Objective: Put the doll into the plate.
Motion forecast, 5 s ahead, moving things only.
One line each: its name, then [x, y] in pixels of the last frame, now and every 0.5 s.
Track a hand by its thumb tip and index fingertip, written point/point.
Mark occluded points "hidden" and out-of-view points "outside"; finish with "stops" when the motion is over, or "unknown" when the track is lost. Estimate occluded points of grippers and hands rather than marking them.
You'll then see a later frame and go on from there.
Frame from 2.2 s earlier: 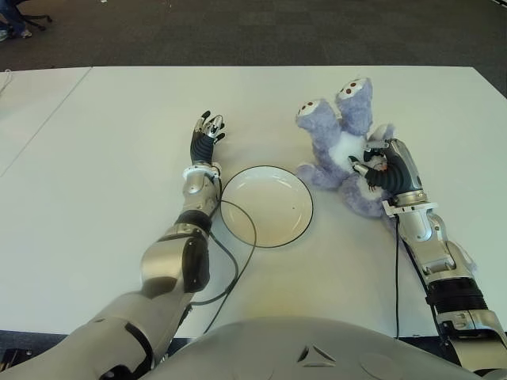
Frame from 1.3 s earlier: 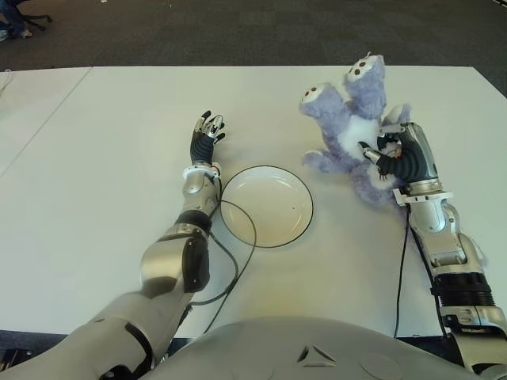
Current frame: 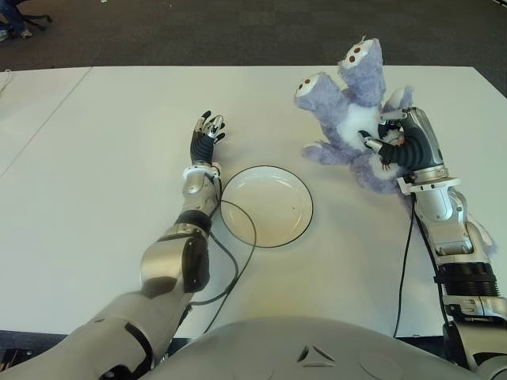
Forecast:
purple plush rabbit: [365, 131] [349, 119] [333, 123] [318, 118] [306, 121] [289, 129] [268, 143] [254, 160] [252, 172] [255, 181] [257, 187]
right robot hand: [360, 131]/[381, 133] [342, 121]/[364, 123] [329, 123]/[348, 127] [315, 116]/[333, 121] [304, 118]/[322, 123] [287, 123]/[304, 128] [264, 135]/[281, 138] [249, 151]/[266, 152] [247, 164]/[263, 164] [250, 171]/[265, 173] [254, 187]/[265, 180]

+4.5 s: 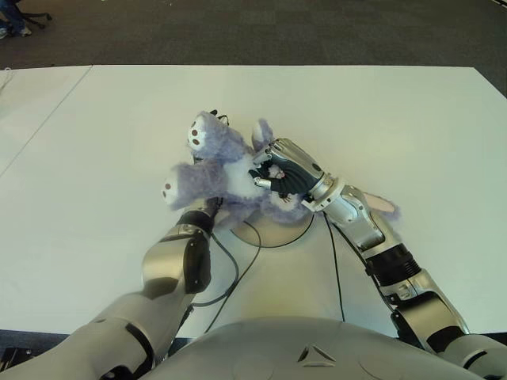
purple plush rabbit: [255, 181] [257, 187] [259, 193] [261, 199] [263, 194] stops
white plate with dark rim: [269, 207] [270, 210] [271, 214] stops
right robot hand: [250, 171]/[265, 173] [254, 187]/[265, 180] [258, 203]/[266, 187] [262, 219]/[267, 194] [272, 196]/[270, 170] [283, 179]/[264, 116] [301, 156]/[281, 85] [344, 100]/[323, 21] [358, 88]/[360, 37] [384, 116]/[395, 101] [372, 120]/[385, 112]

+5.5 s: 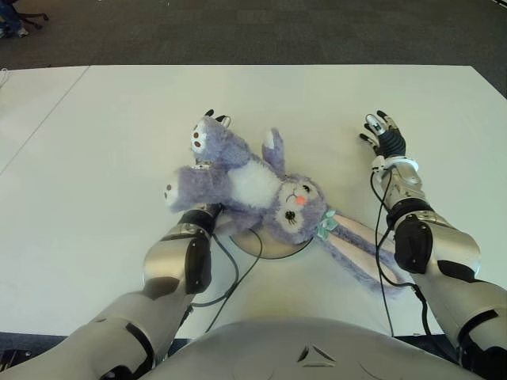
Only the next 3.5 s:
right robot hand: [367, 116]/[378, 112] [340, 119]/[349, 112] [342, 122]/[346, 113] [343, 125]/[344, 113] stops

